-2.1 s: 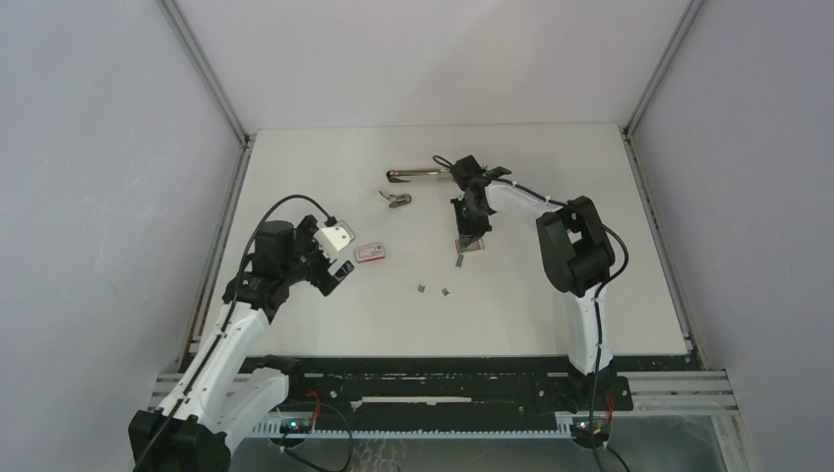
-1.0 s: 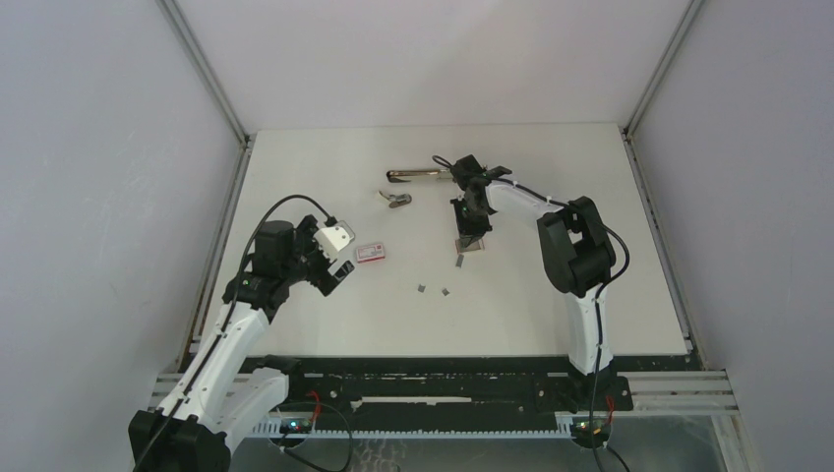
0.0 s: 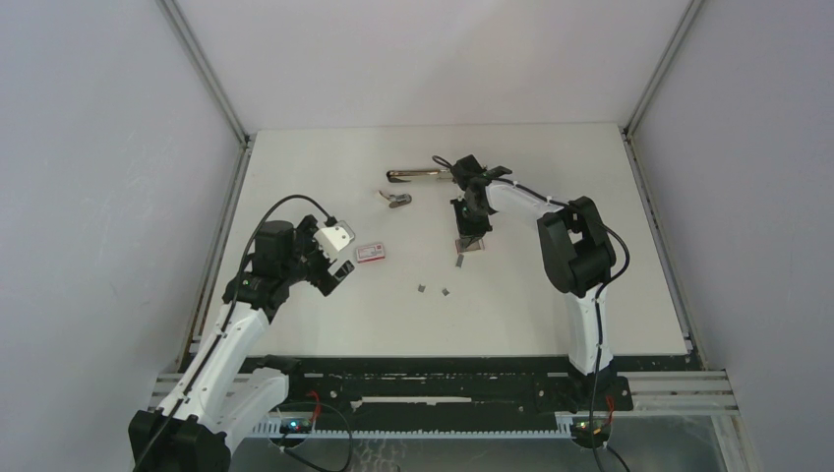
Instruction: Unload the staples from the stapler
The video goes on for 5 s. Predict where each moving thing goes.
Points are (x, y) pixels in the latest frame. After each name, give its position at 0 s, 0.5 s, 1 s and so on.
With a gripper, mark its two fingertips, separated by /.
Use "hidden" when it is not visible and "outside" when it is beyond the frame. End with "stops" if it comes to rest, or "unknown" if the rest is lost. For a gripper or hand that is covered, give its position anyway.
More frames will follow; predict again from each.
robot's right gripper: (467, 244)/(467, 244) (465, 244)/(467, 244) (465, 245)/(471, 244) (458, 230)/(473, 225) (443, 252)/(460, 240) (430, 277)/(444, 264) (451, 273)/(466, 263) (454, 277)/(470, 268) (448, 269)/(464, 261) (448, 267)/(457, 262) (451, 266)/(455, 264)

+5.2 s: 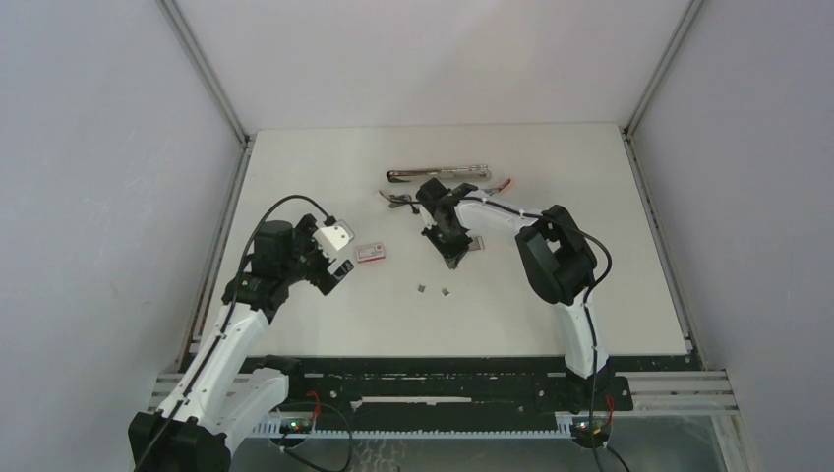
short grey staple piece: (446, 291) (446, 291) (446, 291) (446, 291) (446, 291) (446, 291) (446, 291) (446, 291) (446, 291) (444, 287) (442, 265)
robot's right gripper: (451, 266)/(454, 264) (445, 271)/(448, 268) (441, 271)/(446, 266) (433, 254)/(444, 240) (449, 221)/(474, 190) (442, 267)/(443, 238) (443, 289)/(440, 279) (445, 291)/(443, 282) (444, 292)/(442, 286) (443, 288)/(443, 287) (441, 266)/(441, 265)

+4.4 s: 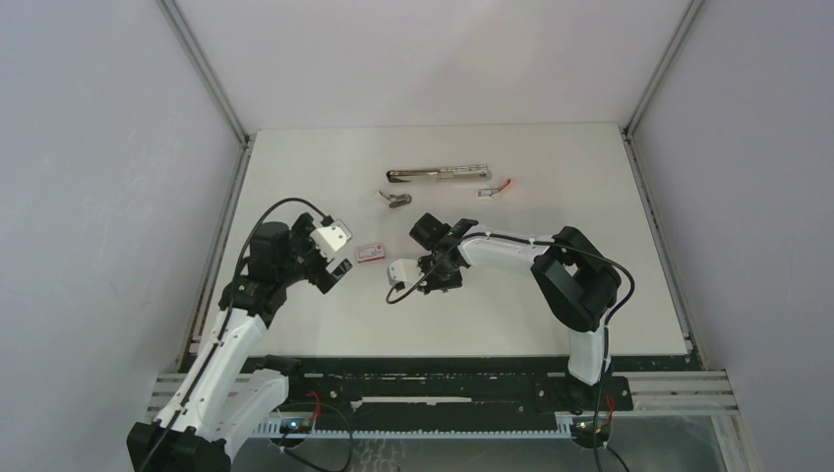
short grey staple piece: (444, 289) (442, 268) (455, 249) (471, 231) (469, 230) (468, 235) stops
robot's right gripper: (443, 288)/(443, 288) (440, 270)/(440, 270) (464, 241)/(465, 240) (474, 229)/(475, 229) (470, 230)/(470, 230) (470, 235)/(470, 235) stops

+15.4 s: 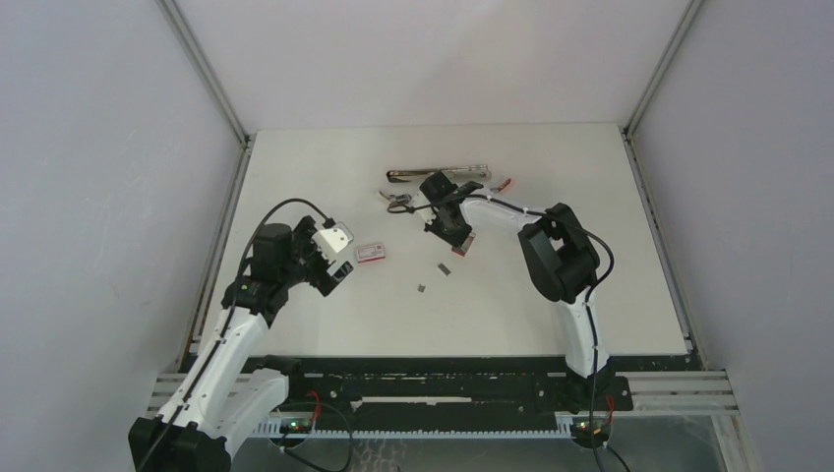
robot's right gripper: (457, 246)/(458, 244) (456, 246)/(458, 244) (453, 239)/(454, 237) (428, 266)/(430, 263) (429, 287)/(432, 282) (425, 292)/(432, 281) (425, 292)/(433, 281) (425, 290)/(433, 278) (427, 280)/(434, 271) (427, 279)/(430, 273) (427, 276)/(428, 275)

